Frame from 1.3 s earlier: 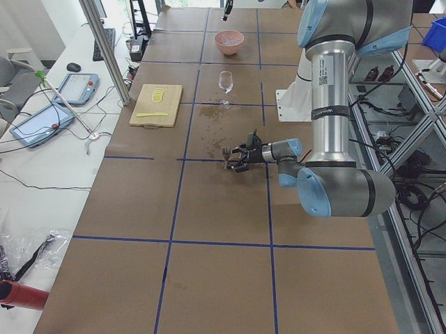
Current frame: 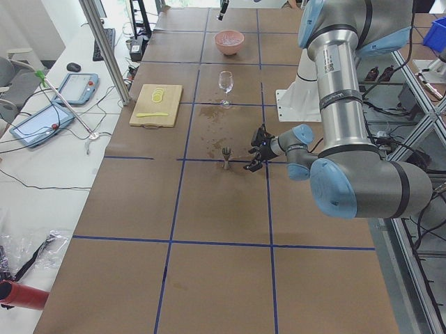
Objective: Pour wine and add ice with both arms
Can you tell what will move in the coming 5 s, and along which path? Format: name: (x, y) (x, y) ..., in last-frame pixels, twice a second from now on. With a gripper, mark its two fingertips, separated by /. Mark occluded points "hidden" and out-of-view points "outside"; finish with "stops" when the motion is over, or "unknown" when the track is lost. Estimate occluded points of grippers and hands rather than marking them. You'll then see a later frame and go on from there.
robot's left gripper: (243, 168)/(248, 153) (264, 156)/(267, 142) (277, 146)/(278, 131) (273, 135)/(275, 120) (257, 128)/(261, 114) (238, 127)/(245, 113) (212, 132)/(223, 119) (191, 138)/(205, 128) (175, 149)/(192, 140) stops
robot's right gripper: (221, 21)/(221, 21) (219, 21)/(219, 21) (219, 21)/(219, 21) (221, 26)/(220, 26) (221, 34)/(220, 34) (224, 44)/(224, 44) (228, 59)/(228, 59) (225, 70)/(226, 69) (227, 72)/(227, 71) stops

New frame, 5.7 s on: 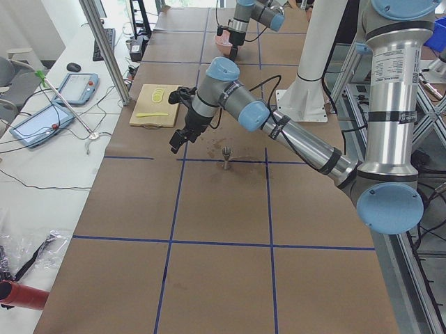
robot's left gripper: (175, 153)/(192, 143) (176, 167)/(192, 154) (170, 191)/(186, 176) (179, 217)/(191, 196) (188, 227)/(195, 203) (191, 230)/(195, 205) (198, 235)/(202, 210) (201, 237)/(204, 212) (203, 240)/(206, 215) stops
robot's right gripper: (230, 68)/(231, 64) (223, 57)/(225, 51) (213, 41)/(214, 34) (212, 31)/(211, 22) (211, 17)/(209, 9) (214, 9)/(212, 2) (218, 6)/(216, 0) (219, 8)/(217, 2) (219, 6)/(218, 1) stops

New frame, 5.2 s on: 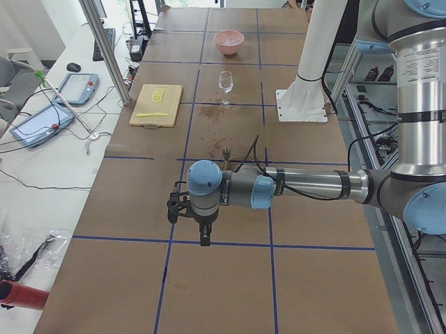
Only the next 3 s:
robot's left gripper: (206, 241)/(207, 215) (206, 241)/(207, 216) (206, 240)/(207, 215) (203, 237)/(204, 212) (196, 229)/(200, 204) stops

